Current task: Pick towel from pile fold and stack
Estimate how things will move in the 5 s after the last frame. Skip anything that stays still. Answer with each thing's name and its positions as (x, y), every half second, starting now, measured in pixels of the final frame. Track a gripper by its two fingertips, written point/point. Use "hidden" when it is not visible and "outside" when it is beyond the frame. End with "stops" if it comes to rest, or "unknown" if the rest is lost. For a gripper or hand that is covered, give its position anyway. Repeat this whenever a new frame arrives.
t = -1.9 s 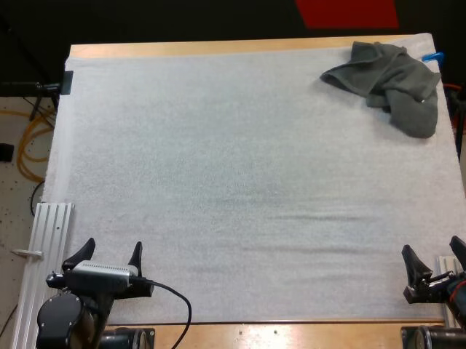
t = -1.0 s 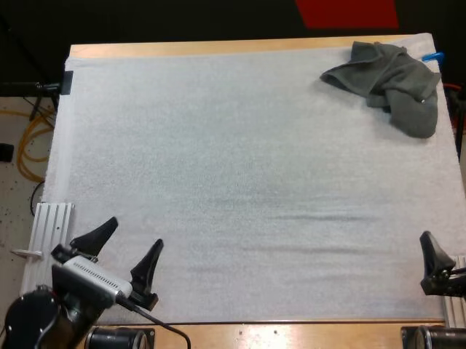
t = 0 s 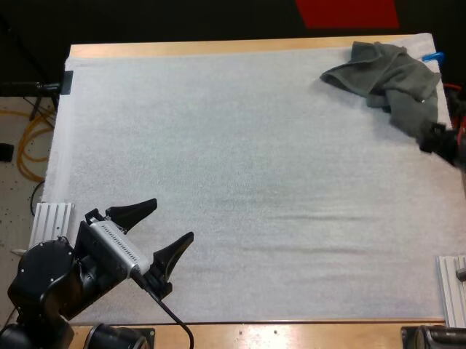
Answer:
dark gray striped towel: (399, 90) (399, 90) (400, 91) (400, 92) (401, 93) (409, 91) (415, 101) (400, 133) (345, 177) (276, 202) (252, 198)
crumpled dark gray towel: (370, 77) (370, 77) (370, 77) (370, 77) (370, 77) (371, 77) (375, 83) (380, 97) (383, 103) stops
robot's left gripper: (156, 209)/(188, 236) (156, 209)/(188, 236) (153, 207)/(186, 233) (152, 203)/(185, 227) (152, 203)/(185, 227) (152, 203)/(185, 227) (151, 197)/(185, 221) (153, 208)/(186, 231) (153, 215)/(186, 237) stops
robot's right gripper: (427, 126)/outside (416, 111)/(457, 111) (421, 115)/(453, 118) (436, 123)/(436, 123) (421, 125)/(455, 130) (427, 121)/(430, 122) outside (443, 100)/(444, 100) (334, 143)/(335, 143) (234, 182)/(237, 180) (226, 195)/(246, 169)

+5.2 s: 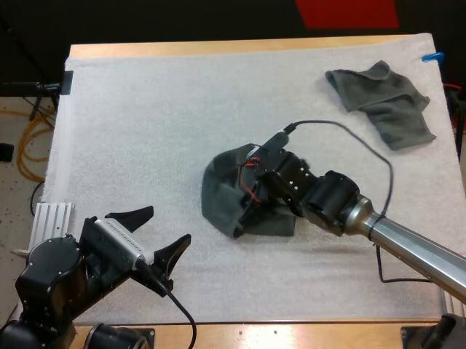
dark gray striped towel: (247, 193) (247, 195) (247, 195) (247, 195) (274, 163) (306, 131) (286, 167) (266, 203) (262, 210) stops
robot's left gripper: (153, 215)/(186, 237) (153, 215)/(186, 237) (149, 213)/(183, 233) (152, 218)/(186, 235) (152, 218)/(186, 236) (159, 222)/(191, 241) (161, 222)/(192, 242) (161, 222)/(192, 242) (161, 222)/(192, 242) (160, 228)/(191, 247) (160, 229)/(191, 248)
robot's right gripper: (248, 194)/(266, 167) (292, 163)/(316, 142) (293, 170)/(317, 161) (283, 167)/(296, 166) (302, 122)/(303, 122) (336, 63)/(337, 63) (229, 199)/(229, 198) (199, 222)/(209, 207) (236, 236)/(256, 214) (296, 241)/(320, 228) (281, 239)/(304, 234)

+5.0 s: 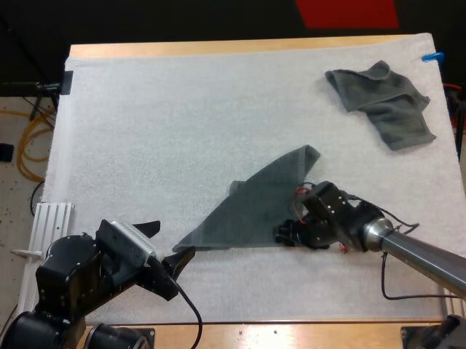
dark gray striped towel: (260, 210) (266, 216) (272, 221) (278, 227) (278, 227) (278, 227) (284, 213) (295, 205) (309, 245) (280, 241) (271, 220)
robot's left gripper: (160, 229)/(191, 248) (160, 229)/(191, 248) (164, 248)/(193, 267) (175, 260)/(202, 284) (217, 269)/(242, 296) (229, 278)/(250, 295) (246, 259)/(246, 260) (242, 204)/(242, 204) (253, 260)/(253, 260) (236, 223)/(236, 223) (230, 168)/(231, 168)
robot's right gripper: (281, 239)/(304, 234) (300, 237)/(301, 236) (329, 251)/(330, 251) (336, 259)/(336, 259) (336, 259)/(336, 259) (336, 259)/(337, 259) (343, 227)/(343, 226) (357, 183)/(357, 182) (370, 231)/(371, 230) (345, 208)/(346, 208) (323, 163)/(324, 163)

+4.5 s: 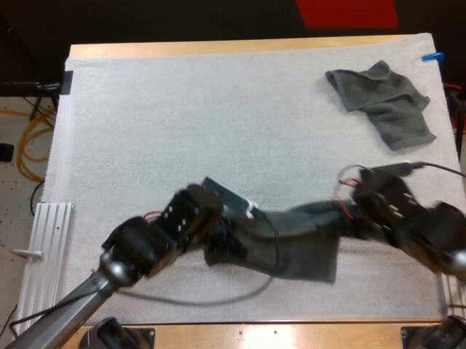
dark gray striped towel: (280, 241) (271, 220) (263, 202) (262, 197) stops
robot's left gripper: (236, 223)/(236, 223) (230, 168)/(231, 168) (224, 159)/(226, 159) (216, 114)/(235, 119) (186, 113)/(209, 123) (159, 185)/(183, 195) (153, 245)/(184, 249) (161, 249)/(191, 252) (162, 247)/(192, 250) (179, 231)/(207, 231) (204, 236)/(228, 230)
robot's right gripper: (345, 208)/(346, 208) (323, 163)/(324, 163) (316, 161)/(326, 159) (302, 111)/(329, 102) (329, 111)/(360, 99) (374, 181)/(408, 171) (358, 240)/(386, 235) (322, 241)/(343, 245) (315, 243)/(325, 246) (326, 243)/(326, 243) (327, 245)/(327, 245)

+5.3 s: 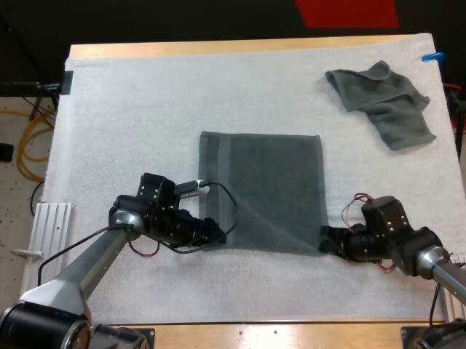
dark gray striped towel: (261, 194) (261, 195) (263, 196) (261, 198) (260, 191) (258, 184) stops
robot's left gripper: (206, 239)/(229, 232) (226, 246)/(231, 246) (222, 245)/(223, 245) (217, 232)/(218, 232) (215, 193)/(216, 193) (215, 183)/(219, 181) (211, 147)/(223, 144) (201, 147)/(217, 149) (181, 175)/(199, 181) (180, 192)/(199, 197) (182, 192)/(200, 197)
robot's right gripper: (327, 245)/(327, 245) (327, 244)/(327, 245) (330, 236)/(330, 236) (333, 230)/(334, 230) (320, 190)/(321, 191) (316, 189)/(320, 190) (314, 143)/(335, 146) (302, 161)/(320, 156) (332, 175)/(332, 175) (322, 187)/(322, 187) (316, 186)/(316, 186)

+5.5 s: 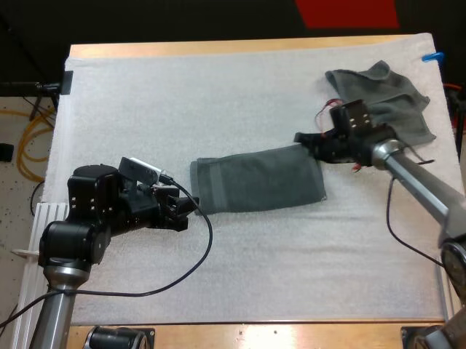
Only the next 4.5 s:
dark gray striped towel: (258, 180) (258, 180) (258, 180) (284, 177) (309, 174) (309, 176) (301, 178) (295, 180) stops
robot's left gripper: (182, 192)/(200, 197) (171, 190)/(199, 195) (171, 193)/(198, 191) (171, 193)/(198, 191) (171, 193)/(199, 191) (171, 193)/(199, 191) (175, 194)/(201, 193) (175, 194)/(201, 193) (183, 183)/(207, 179) (223, 177)/(248, 172)
robot's right gripper: (319, 147)/(319, 147) (327, 145)/(353, 137) (312, 167)/(336, 161) (307, 173)/(321, 171) (359, 164)/(359, 164) (343, 161)/(344, 161) (280, 178)/(280, 177) (262, 183)/(286, 172) (286, 171)/(306, 156) (326, 181)/(362, 156)

